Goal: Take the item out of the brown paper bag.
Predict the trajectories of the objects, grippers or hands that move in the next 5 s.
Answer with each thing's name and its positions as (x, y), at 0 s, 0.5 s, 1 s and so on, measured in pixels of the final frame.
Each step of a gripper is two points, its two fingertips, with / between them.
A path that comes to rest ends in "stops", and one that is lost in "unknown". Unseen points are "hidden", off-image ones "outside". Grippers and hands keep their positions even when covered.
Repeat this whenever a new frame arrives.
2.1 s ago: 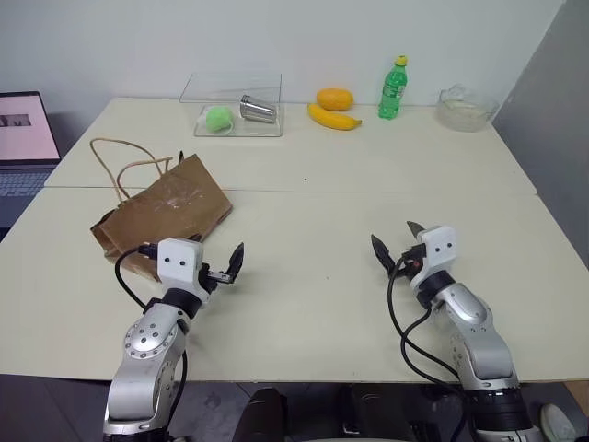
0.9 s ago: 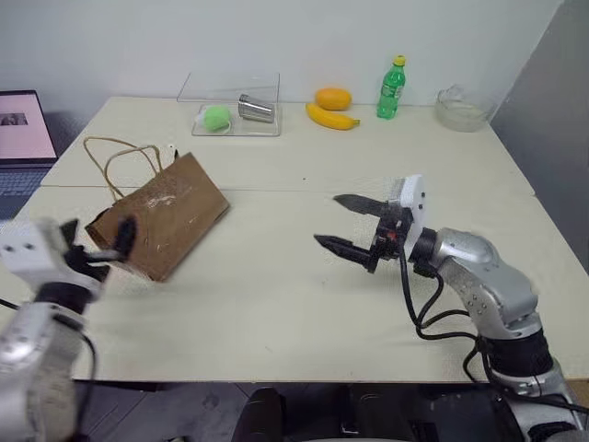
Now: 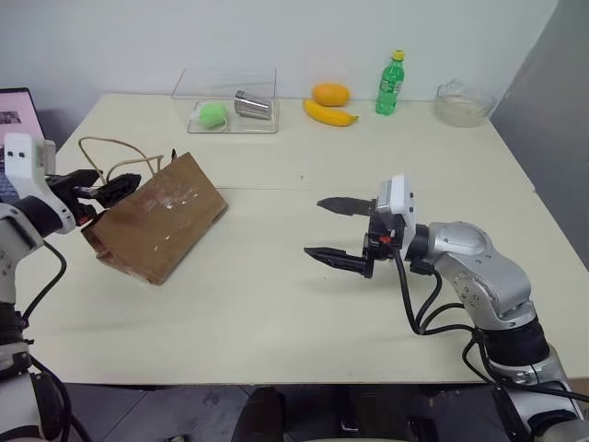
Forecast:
brown paper bag: (159, 215) (151, 216) (156, 187) (247, 157) (281, 170) (291, 153) (285, 160) (288, 158) (286, 159) (279, 167) (263, 179)
left gripper: (101, 171)/(141, 177) (113, 157)/(116, 160) (142, 94)/(145, 98) (243, 59)/(246, 63) (296, 65)/(300, 69) (302, 54)/(305, 58) (303, 54)/(306, 58) (305, 54)/(308, 58) (302, 60)/(305, 64) (283, 81)/(287, 86) (253, 114)/(257, 118)
right gripper: (304, 250)/(317, 203) (306, 262)/(314, 211) (308, 270)/(312, 216) (336, 255)/(351, 210) (361, 232)/(390, 195) (365, 230)/(396, 193) (367, 230)/(397, 194) (368, 229)/(398, 194) (366, 229)/(395, 194) (361, 230)/(390, 195) (356, 233)/(385, 198)

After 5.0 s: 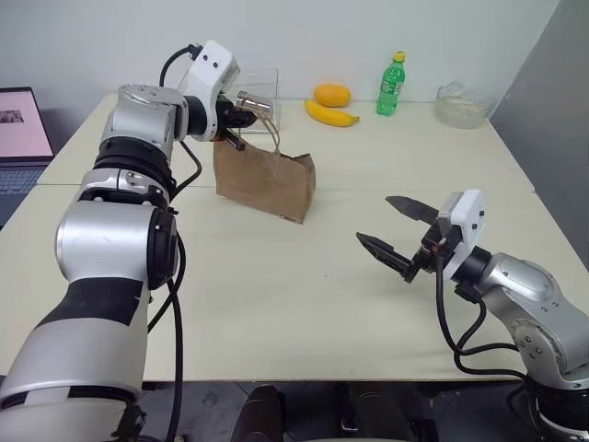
brown paper bag: (263, 179) (264, 175) (261, 178) (254, 185) (252, 186) (249, 186) (246, 187) (241, 191) (235, 199) (237, 191) (237, 191)
left gripper: (253, 114)/(257, 118) (261, 96)/(264, 100) (256, 106)/(260, 109) (245, 124)/(251, 131) (217, 148)/(234, 166) (188, 171)/(216, 202) (184, 188)/(217, 219) (192, 216)/(225, 247) (196, 253)/(223, 290) (196, 263)/(219, 306) (198, 251)/(222, 292)
right gripper: (356, 233)/(385, 198) (355, 222)/(386, 189) (355, 222)/(385, 190) (345, 223)/(374, 189) (330, 221)/(355, 183) (316, 218)/(337, 177) (285, 184)/(297, 161) (264, 173)/(267, 164) (272, 214)/(272, 208) (294, 246)/(294, 242) (272, 171)/(274, 167)

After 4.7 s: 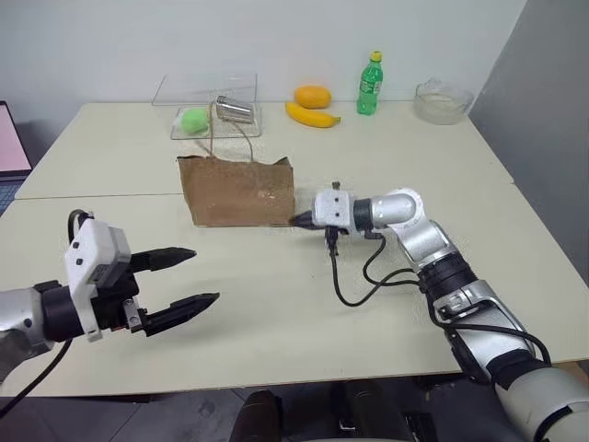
brown paper bag: (237, 191) (237, 191) (234, 197) (231, 212) (229, 228) (230, 239) (234, 243) stops
left gripper: (197, 253)/(220, 295) (199, 250)/(223, 290) (198, 257)/(223, 296) (200, 264)/(223, 305) (203, 270)/(223, 314) (197, 267)/(215, 310) (193, 275)/(203, 301) (214, 300)/(214, 307) (224, 295)/(222, 315) (225, 295)/(217, 332) (231, 286)/(225, 313)
right gripper: (289, 223)/(289, 219) (261, 136)/(263, 132) (245, 192)/(245, 188) (250, 220)/(250, 216) (256, 248)/(256, 245) (270, 264)/(270, 260) (291, 274)/(291, 271) (299, 296)/(300, 293) stops

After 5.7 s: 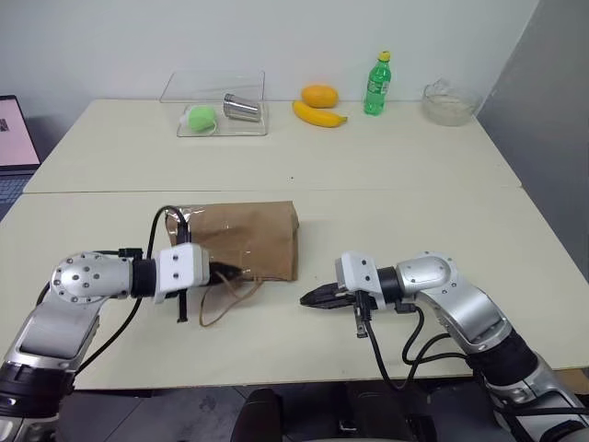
brown paper bag: (234, 243) (236, 218) (237, 217) (237, 216) (244, 211) (247, 213) (247, 216) (248, 218) (246, 219) (249, 224) (243, 209)
red ketchup bottle: hidden hidden hidden hidden hidden (255, 214) (253, 215) (254, 216) (248, 218) stops
left gripper: (242, 270)/(242, 274) (240, 210)/(241, 214) (237, 198)/(237, 202) (238, 188)/(239, 192) (226, 124)/(227, 128) (223, 100)/(225, 105) (238, 113)/(240, 118) (247, 121)/(248, 125) (248, 120)/(249, 124) (248, 129)/(249, 134) (229, 122)/(231, 127)
right gripper: (300, 303)/(300, 299) (259, 302)/(257, 274) (231, 285)/(218, 262) (237, 279)/(237, 275) (257, 284)/(256, 280) (266, 285)/(265, 279) (242, 268)/(247, 248) (233, 247)/(237, 214) (242, 241)/(241, 216) (248, 240)/(245, 214) (248, 235)/(245, 204)

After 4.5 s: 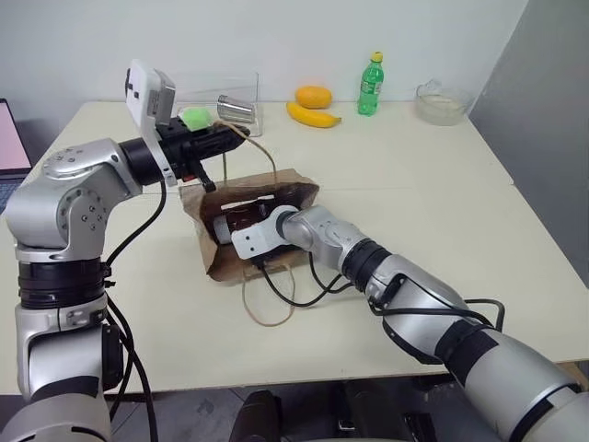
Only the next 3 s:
brown paper bag: (249, 224) (243, 209) (242, 206) (244, 203) (243, 203) (242, 200) (240, 188)
red ketchup bottle: (249, 221) (245, 220) (244, 214) (283, 157) (380, 174) (387, 205) (390, 205)
left gripper: (248, 129)/(249, 134) (229, 122)/(231, 127) (224, 122)/(225, 126) (220, 124)/(222, 129) (218, 124)/(220, 128) (215, 123)/(218, 127) (192, 113)/(201, 119)
right gripper: (248, 240)/(245, 214) (248, 235)/(245, 204) (254, 227)/(253, 195) (290, 176)/(298, 143) (376, 188)/(379, 160) (368, 219)/(372, 180) (310, 231)/(327, 187)

